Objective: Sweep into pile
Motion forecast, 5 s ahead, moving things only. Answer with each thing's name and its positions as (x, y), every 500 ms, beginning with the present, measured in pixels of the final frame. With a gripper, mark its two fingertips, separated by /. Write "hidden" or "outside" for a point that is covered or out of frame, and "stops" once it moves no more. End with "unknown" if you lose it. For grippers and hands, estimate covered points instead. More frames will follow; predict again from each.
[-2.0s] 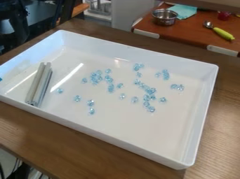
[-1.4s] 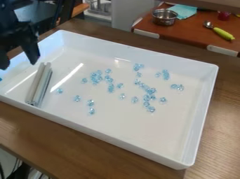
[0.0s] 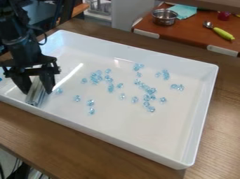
silver metal bar: (39, 84) (42, 83) (55, 83) (83, 87) (109, 85) (136, 83) (138, 73) (134, 61) (130, 49) (101, 49) (87, 59)
white plastic tray: (109, 92) (108, 89) (107, 87) stops
blue crystal beads: (127, 86) (127, 83) (127, 81) (129, 81) (137, 82) (148, 81) (157, 81) (164, 82) (171, 83) (174, 83) (174, 83)
black robot gripper: (27, 94)/(49, 93) (31, 91)/(49, 92) (46, 88)/(63, 88) (76, 93)/(92, 93) (103, 92)/(119, 91) (129, 91)/(145, 89) (131, 81)/(148, 79) (127, 70)/(144, 67) (123, 58)/(141, 55) (95, 57)/(111, 55) (79, 65)/(95, 66)

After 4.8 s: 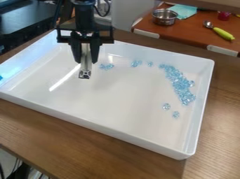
silver metal bar: (86, 56) (88, 63) (95, 67) (110, 69) (125, 70) (142, 75) (158, 80) (163, 86) (153, 95) (145, 102) (149, 106)
blue crystal beads: (174, 83) (174, 83) (174, 83) (175, 83) (177, 83) (179, 83) (180, 83) (182, 84) stops
black robot gripper: (78, 63)/(94, 63) (80, 68)/(95, 70) (88, 72)/(102, 74) (102, 73)/(116, 76) (116, 75)/(130, 78) (134, 78)/(149, 82) (150, 84)/(165, 88) (157, 91)/(173, 93) (148, 100)/(164, 99) (142, 109)/(159, 104) (147, 115)/(163, 109)

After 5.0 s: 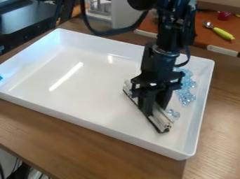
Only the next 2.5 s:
silver metal bar: (149, 106) (153, 93) (144, 76) (126, 64) (74, 70) (63, 77)
white plastic tray: (107, 87) (105, 83) (104, 82) stops
blue crystal beads: (182, 84) (179, 78) (178, 77) stops
black robot gripper: (147, 115)/(163, 109) (151, 102)/(167, 96) (139, 84)/(155, 78) (119, 70)/(135, 66) (66, 75)/(83, 76) (54, 79)/(71, 82)

